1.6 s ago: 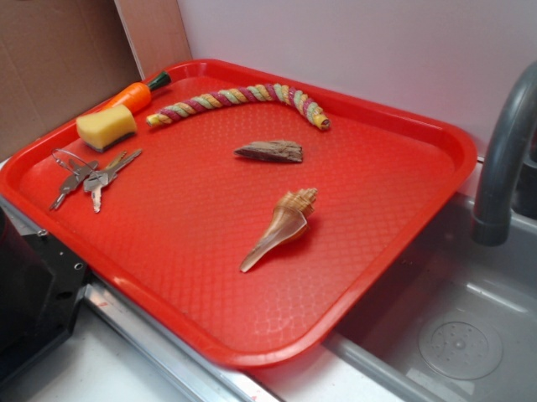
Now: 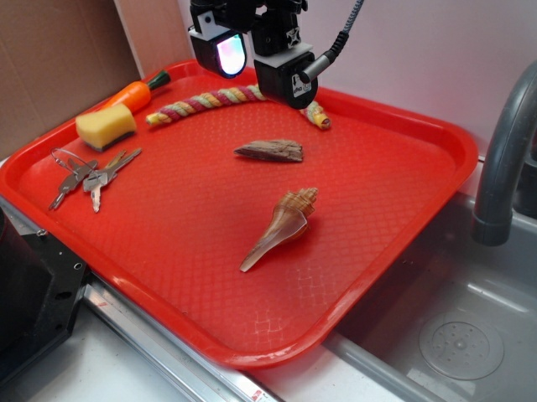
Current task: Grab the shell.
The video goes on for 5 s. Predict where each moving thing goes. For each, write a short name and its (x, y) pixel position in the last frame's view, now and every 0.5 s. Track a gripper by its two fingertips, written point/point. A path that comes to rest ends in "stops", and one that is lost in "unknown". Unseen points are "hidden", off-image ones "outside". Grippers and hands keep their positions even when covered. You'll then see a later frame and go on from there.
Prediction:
tan spiral seashell: (284, 224) (284, 224) (284, 224) (284, 224) (282, 222) (277, 227) (263, 271) (284, 187) (268, 179) (268, 174) (273, 172)
robot's right gripper: (241, 78)/(294, 99) (329, 116)/(385, 138) (316, 129)/(356, 165) (284, 191)/(317, 232) (289, 192)/(319, 229) (299, 199)/(328, 233) (308, 250)/(327, 271) (317, 139)/(330, 150) (253, 45)/(269, 55) (231, 103)/(255, 138) (235, 154)/(265, 185)

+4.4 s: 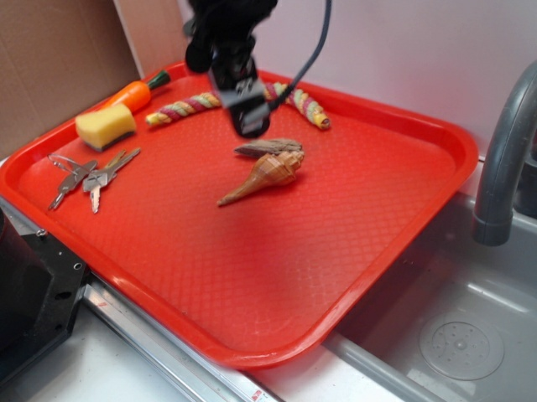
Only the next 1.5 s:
tan spiral seashell: (268, 174) (270, 173) (276, 162) (273, 144)
brown piece of wood: (270, 149) (273, 148) (292, 145) (317, 144)
robot's right gripper: (239, 86)/(259, 116) (224, 148)/(255, 179) (294, 159)/(318, 188) (321, 142)/(332, 160)

